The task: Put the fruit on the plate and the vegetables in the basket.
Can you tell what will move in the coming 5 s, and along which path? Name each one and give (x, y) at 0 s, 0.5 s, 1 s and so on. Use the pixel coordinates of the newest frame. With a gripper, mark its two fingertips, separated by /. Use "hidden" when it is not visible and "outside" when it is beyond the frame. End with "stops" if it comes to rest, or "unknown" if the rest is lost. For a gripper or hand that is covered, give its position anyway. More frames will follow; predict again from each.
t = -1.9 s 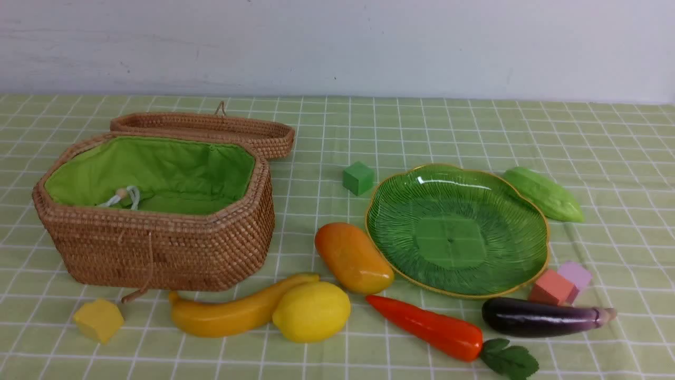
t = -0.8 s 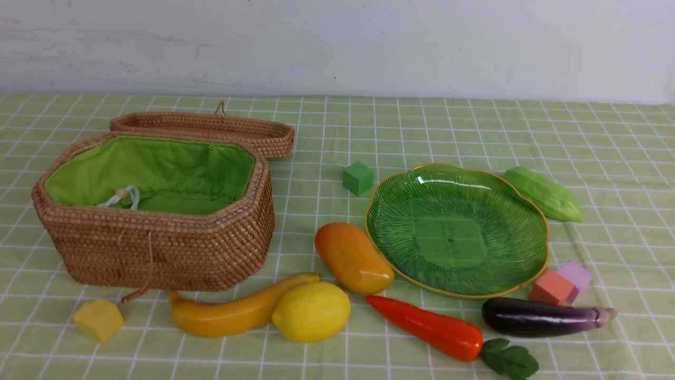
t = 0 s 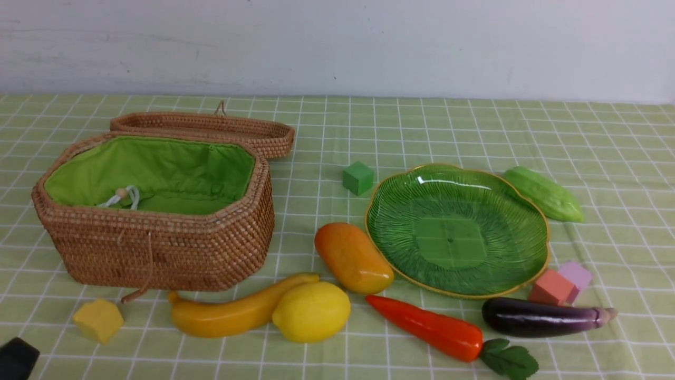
yellow lemon: (311, 311) (311, 311) (311, 311) (311, 311) (311, 311) (311, 311) (312, 307) (315, 295) (315, 281) (317, 267) (372, 225)
robot's left gripper: (14, 362)/(30, 354) outside (97, 286)/(97, 286) (204, 343)/(204, 343) (242, 348)/(243, 349) (289, 286)/(318, 328) (305, 285)/(326, 333) (305, 282)/(325, 328) (305, 257)/(326, 304) (301, 260)/(322, 308) (336, 192)/(365, 237)

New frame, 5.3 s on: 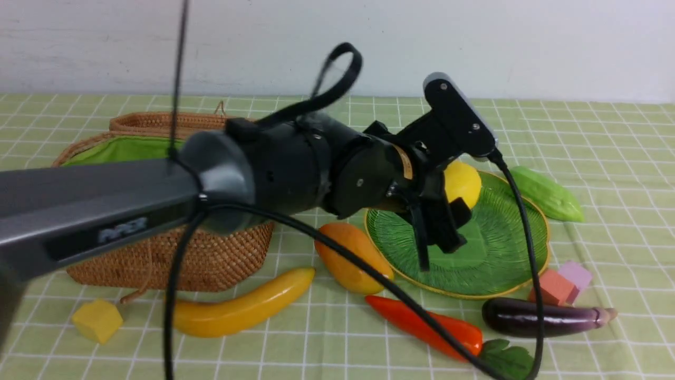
yellow lemon: (448, 188) (464, 203) (464, 204) (465, 197) (467, 195) (462, 200) (458, 206) (464, 221) (474, 244) (476, 236) (470, 218)
robot's left gripper: (427, 176)/(458, 218) (449, 191)/(481, 225) (448, 192)/(481, 228) (448, 185)/(481, 222) (450, 181)/(484, 218) (441, 194)/(480, 224) (442, 196)/(483, 224) (446, 195)/(478, 233) (460, 234)/(509, 249) (462, 229)/(511, 243) (458, 213)/(500, 241)

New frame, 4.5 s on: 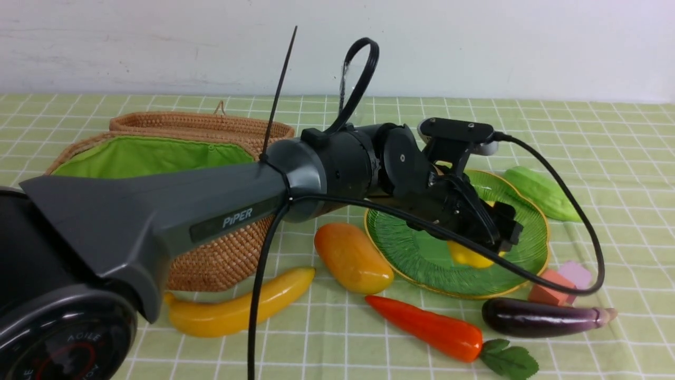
yellow lemon: (476, 235) (469, 217) (461, 218) (452, 227) (443, 237) stops
robot's left gripper: (461, 227)/(510, 241) (459, 209)/(497, 239) (429, 214)/(467, 231) (431, 227)/(466, 249) (436, 214)/(476, 241) (470, 175)/(503, 196) (418, 230)/(438, 250) (304, 259)/(324, 275) (253, 321)/(271, 342) (231, 312)/(244, 334) (252, 296)/(266, 331)

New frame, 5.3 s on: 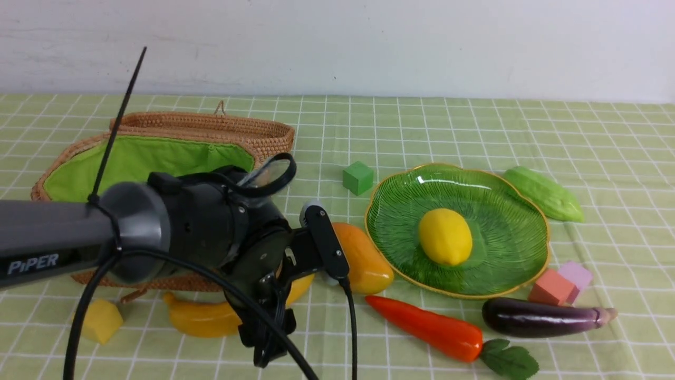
yellow lemon: (445, 236) (445, 236) (445, 236) (445, 236) (445, 236) (447, 237) (450, 238) (452, 238) (466, 261) stops
yellow banana: (238, 307) (240, 306) (242, 306) (271, 294) (340, 265) (377, 242) (406, 220) (434, 199) (447, 221) (449, 229) (449, 229)
robot's left gripper: (255, 287)/(269, 331) (255, 292)/(267, 331) (255, 298)/(265, 326) (264, 304)/(279, 330) (321, 265)/(342, 293) (433, 175)/(455, 198) (442, 164)/(463, 181) (442, 171)/(466, 191) (431, 160)/(467, 189) (382, 161)/(383, 161) (337, 249)/(339, 250)

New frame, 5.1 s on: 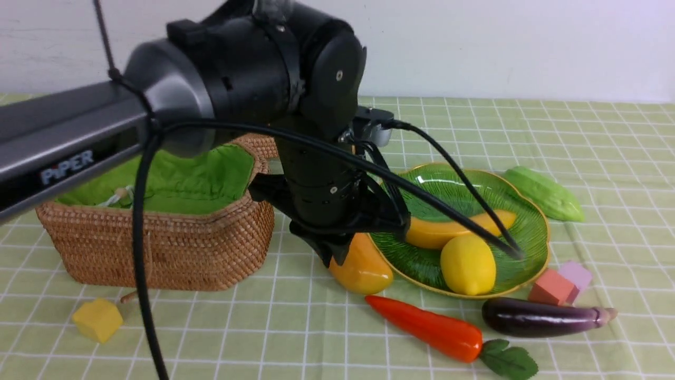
orange mango: (353, 258) (354, 258) (355, 258) (340, 259) (332, 253) (323, 237) (313, 215) (410, 171) (448, 175) (443, 193) (442, 204)
robot's left gripper: (332, 254)/(341, 257) (319, 260)/(370, 260) (329, 247)/(378, 243) (317, 258)/(365, 257) (308, 257)/(354, 264) (301, 256)/(342, 265) (292, 221)/(336, 231) (403, 168)/(443, 184) (435, 176)/(470, 193) (432, 168)/(474, 188) (441, 155)/(444, 156)

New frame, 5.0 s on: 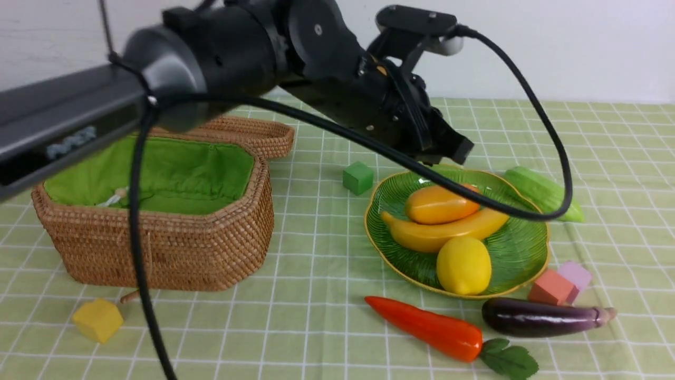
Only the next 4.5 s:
orange carrot with green leaves: (448, 335) (448, 335) (448, 335) (448, 335) (448, 335) (446, 339) (445, 342) (448, 338) (444, 301) (422, 230)
robot's left gripper: (441, 155)/(444, 156) (260, 152)/(260, 152) (77, 292)/(77, 292) (55, 320)/(55, 320) (55, 323)/(55, 323) (68, 330)/(68, 330) (69, 330)/(69, 330) (69, 330)/(69, 330) (68, 329)/(68, 329) (58, 316)/(58, 316)
robot's right gripper: outside outside (540, 309)/(542, 308) (448, 346)/(459, 328) (435, 351)/(454, 318) (436, 354)/(453, 320) (435, 367)/(449, 338) (440, 369)/(454, 341) (436, 328)/(454, 300) (392, 231)/(414, 207)

